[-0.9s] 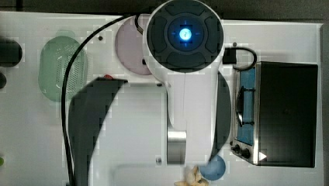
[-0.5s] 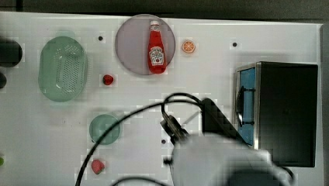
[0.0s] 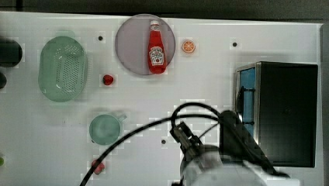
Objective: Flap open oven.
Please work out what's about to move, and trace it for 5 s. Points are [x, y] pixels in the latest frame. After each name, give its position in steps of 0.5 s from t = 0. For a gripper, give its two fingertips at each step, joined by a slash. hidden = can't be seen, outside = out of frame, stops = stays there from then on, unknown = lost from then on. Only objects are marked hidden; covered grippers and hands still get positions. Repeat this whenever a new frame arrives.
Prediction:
blue oven door with black handle: [246, 106] [246, 106] [246, 106] [246, 106] [246, 106] [246, 106] [246, 106] [246, 106] [236, 105] [224, 105] [218, 104]
gripper: [203, 160]/[184, 134] [195, 144]/[188, 133] [236, 145]/[226, 137] [267, 128]/[256, 124] [269, 114]/[260, 112] [256, 113]/[247, 112] [256, 110]/[247, 109] [255, 110]/[246, 110] [237, 108]/[229, 109] [210, 107]/[204, 108] [201, 108]/[196, 109]

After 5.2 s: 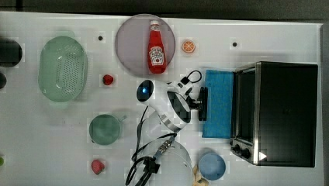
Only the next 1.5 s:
gripper: [201, 106]/[195, 107] [187, 91]/[180, 88] [195, 87]/[187, 80] [201, 102]/[191, 92]

